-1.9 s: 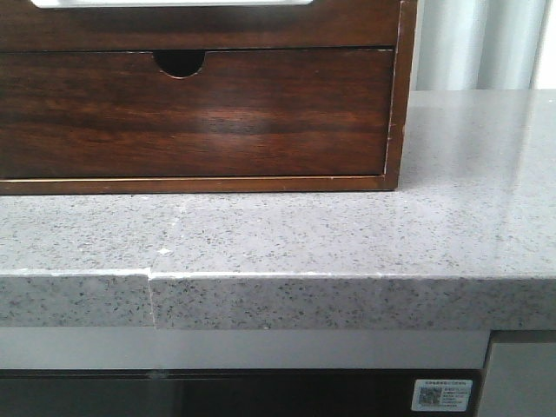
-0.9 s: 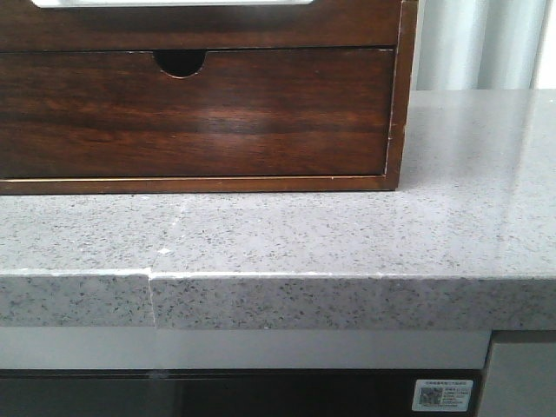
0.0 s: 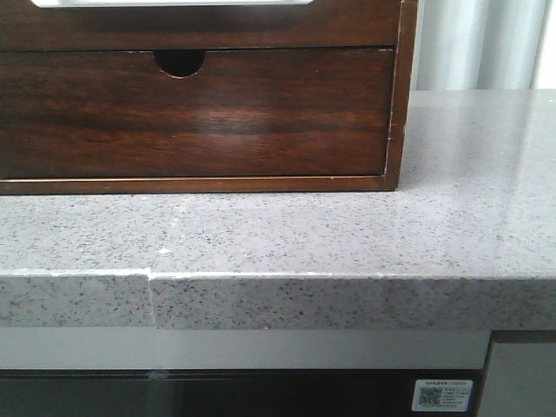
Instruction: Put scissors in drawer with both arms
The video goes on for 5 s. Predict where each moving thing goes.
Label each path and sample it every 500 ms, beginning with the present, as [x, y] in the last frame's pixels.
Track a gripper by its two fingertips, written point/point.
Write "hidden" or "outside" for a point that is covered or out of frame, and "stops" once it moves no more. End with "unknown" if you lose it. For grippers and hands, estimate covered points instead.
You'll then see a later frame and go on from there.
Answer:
dark wooden drawer with white tray: [198, 24] [198, 24] [198, 24] [198, 24] [198, 24] [198, 24] [198, 24] [198, 24] [198, 24] [200, 24] [220, 28]
left gripper: outside outside outside outside outside outside [49, 22]/[38, 7] [67, 19]/[56, 7] [84, 11]/[75, 3] outside outside

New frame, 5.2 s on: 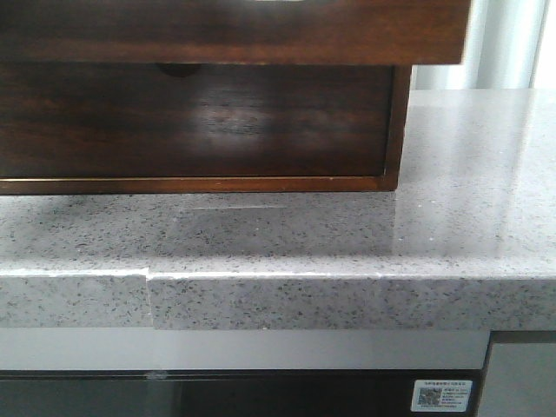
dark wooden drawer with white tray: [233, 31] [246, 35] [257, 54] stops

